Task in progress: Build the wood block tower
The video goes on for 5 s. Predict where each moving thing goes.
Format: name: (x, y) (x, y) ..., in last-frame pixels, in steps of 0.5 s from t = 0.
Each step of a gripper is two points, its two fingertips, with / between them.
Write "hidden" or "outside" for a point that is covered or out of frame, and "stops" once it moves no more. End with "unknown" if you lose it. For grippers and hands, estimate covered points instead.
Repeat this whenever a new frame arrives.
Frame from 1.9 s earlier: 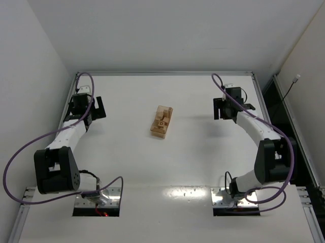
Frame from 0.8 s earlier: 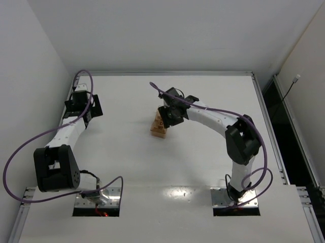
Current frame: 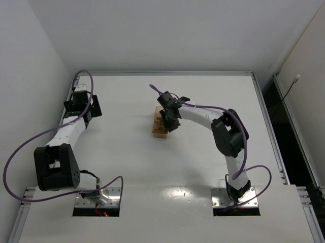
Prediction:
clear amber plastic box: (161, 122) (173, 117) (177, 108) (177, 99) (172, 108) (166, 109) (165, 108) (162, 100) (166, 110) (167, 89) (167, 73)
printed wooden plank: (159, 121) (170, 117) hidden (175, 98) (169, 108) (162, 111) (160, 112) (157, 104) (159, 118) (158, 126) (156, 131)
wooden plank: hidden (174, 111) hidden (178, 99) (173, 107) (165, 112) (164, 114) (161, 105) (163, 119) (163, 125) (163, 129)
wooden plank: (159, 116) (168, 111) hidden (170, 97) (148, 130) (143, 136) (143, 137) (143, 137) (143, 137) (140, 139) (138, 140)
wooden plank: (163, 124) (175, 119) hidden hidden (160, 142) (158, 155) stops
ridged wooden block: (160, 131) (175, 126) hidden hidden (169, 113) (162, 116) (160, 119) (161, 137) (161, 140) stops
wooden cube: (161, 124) (173, 120) hidden (171, 98) (166, 106) (156, 111) (154, 114) (155, 108) (155, 118) (150, 133) (146, 143)
wooden cube: hidden hidden hidden hidden (180, 105) (170, 106) (167, 109) (163, 102) (166, 115) (174, 126) (178, 132)
tiny wooden die: hidden hidden hidden hidden hidden hidden hidden (170, 131) hidden hidden (177, 142)
robot's left gripper: (78, 115)/(96, 111) (79, 117)/(97, 113) (80, 117)/(98, 113) (81, 117)/(98, 113) (81, 116)/(98, 112) (81, 116)/(98, 112) (81, 114)/(98, 110) (82, 114)/(100, 110) stops
robot's right gripper: (166, 131)/(167, 131) (181, 122)/(181, 122) (190, 109)/(190, 109) (187, 99)/(187, 99) (178, 106)/(178, 106) (171, 107)/(171, 107) (169, 105)/(169, 105) (166, 95)/(166, 95) (171, 108)/(171, 108) (164, 88)/(164, 88) (177, 68)/(177, 68)

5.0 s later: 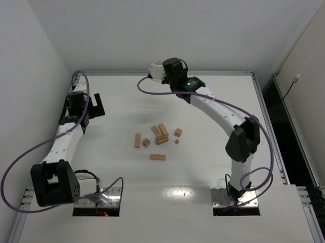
clear amber plastic box: (167, 72) (195, 100) (229, 84) (234, 92) (232, 93) stops
printed wooden plank: (156, 131) (156, 131) (156, 131) (156, 131) (156, 131) (156, 131) (156, 131) (156, 131) (157, 131) (160, 130) (166, 118)
wooden plank: (163, 129) (163, 129) (163, 129) (163, 129) (163, 129) (163, 129) (163, 129) (163, 129) (164, 130) (165, 130) (171, 119)
robot's left gripper: (84, 112)/(102, 109) (88, 113)/(105, 110) (93, 109)/(109, 106) (94, 110)/(110, 108) (88, 111)/(105, 107) (87, 112)/(104, 109) (86, 112)/(103, 109) (86, 113)/(103, 109) (86, 113)/(103, 110) (86, 113)/(103, 110) (87, 116)/(104, 113)
robot's right gripper: (180, 71)/(180, 71) (206, 102)/(206, 102) (237, 87)/(237, 87) (236, 96)/(245, 96) (205, 82)/(218, 73) (176, 127)/(184, 116) (155, 128)/(167, 119) (155, 136)/(167, 127) (154, 134)/(164, 128) (159, 132)/(165, 130) (164, 119)/(171, 119)

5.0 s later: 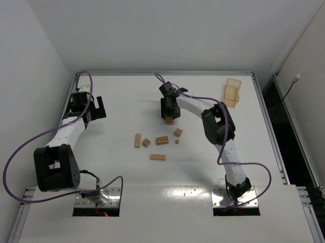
robot's left gripper: (87, 116)/(104, 113) (87, 116)/(104, 113) (86, 116)/(103, 113) (106, 120)/(122, 121) (120, 126)/(136, 129) (122, 128)/(137, 131) (129, 136)/(139, 138) (136, 139)/(144, 141) (137, 138)/(143, 140) (137, 139)/(141, 140) (139, 140)/(141, 140)
robot's right gripper: (164, 119)/(171, 119) (160, 123)/(172, 123) (162, 125)/(176, 122) (170, 124)/(180, 112) (172, 141)/(178, 128) (162, 158)/(162, 144) (167, 160)/(166, 146) (168, 159)/(168, 146) (169, 157)/(169, 144) stops

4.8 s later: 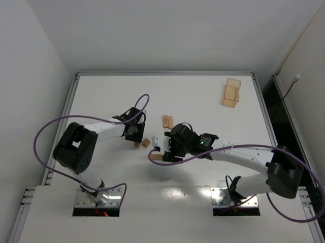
wooden plank: (137, 141) (143, 128) (144, 122) (143, 120) stops
wooden plank: (157, 157) (157, 157) (157, 157) (157, 157) (157, 157) hidden hidden hidden hidden hidden (149, 117)
robot's left gripper: (138, 141)/(141, 141) (143, 132)/(145, 132) (146, 121)/(149, 121) (135, 119)/(150, 119) (122, 110)/(139, 109) (86, 105)/(102, 98) (85, 108)/(101, 100) (86, 108)/(102, 100) (87, 108)/(103, 100) (88, 109)/(104, 101) (89, 109)/(105, 102)
robot's right gripper: (169, 158)/(170, 144) (170, 156)/(171, 144) (171, 147)/(176, 136) (169, 147)/(174, 135) (162, 157)/(164, 143) (155, 165)/(152, 156) (154, 163)/(152, 156) (154, 161)/(154, 156) (155, 158)/(155, 156) (157, 158)/(157, 157) (145, 117)/(146, 117)

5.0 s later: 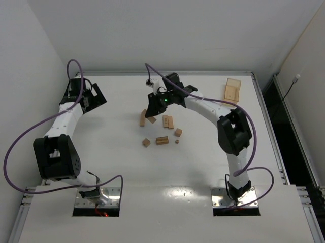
wooden plank: (149, 116) (143, 116) (138, 117) (137, 122) (135, 127) (135, 128) (135, 128) (136, 126) (138, 123) (139, 120) (139, 120)
robot's left gripper: (89, 109)/(105, 102) (89, 109)/(104, 102) (89, 110)/(105, 102) (91, 111)/(106, 104) (112, 128)/(126, 124) (131, 128)/(141, 127) (133, 129)/(140, 128) (136, 128)/(139, 128) (140, 122)/(142, 122) (137, 121)/(145, 120) (142, 117)/(155, 116)
robot's right gripper: (145, 117)/(146, 117) (137, 121)/(137, 122) (135, 115)/(137, 116) (135, 114)/(139, 116) (150, 101)/(155, 101) (180, 104)/(186, 102) (185, 103)/(191, 102) (188, 100)/(194, 100) (187, 100)/(193, 100) (187, 101)/(192, 100) (186, 103)/(192, 103)

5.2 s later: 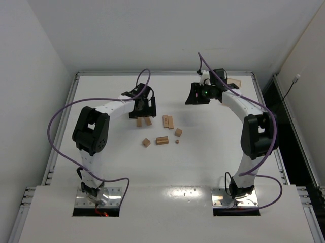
wooden plank: (147, 119) (147, 119) (146, 119) (147, 118) (153, 116) (159, 118) (163, 120) (167, 120) (170, 120) stops
wooden plank: (139, 120) (139, 120) (140, 120) (143, 119) (148, 116) (154, 119) (158, 120) (163, 120) (165, 120) stops
robot's left gripper: (140, 118)/(154, 117) (138, 119)/(153, 118) (140, 122)/(151, 120) (142, 121)/(149, 121) (146, 120)/(153, 119) (154, 120)/(162, 119) (160, 122)/(167, 121) (165, 121)/(172, 121) (166, 121)/(173, 121) stops
robot's right gripper: (186, 103)/(191, 103) (186, 104)/(191, 104) (186, 106)/(191, 106) (187, 105)/(192, 106) (187, 108)/(192, 108) (189, 108)/(194, 108) (189, 108)/(194, 109) (189, 110)/(194, 110) (190, 110)/(195, 110) stops

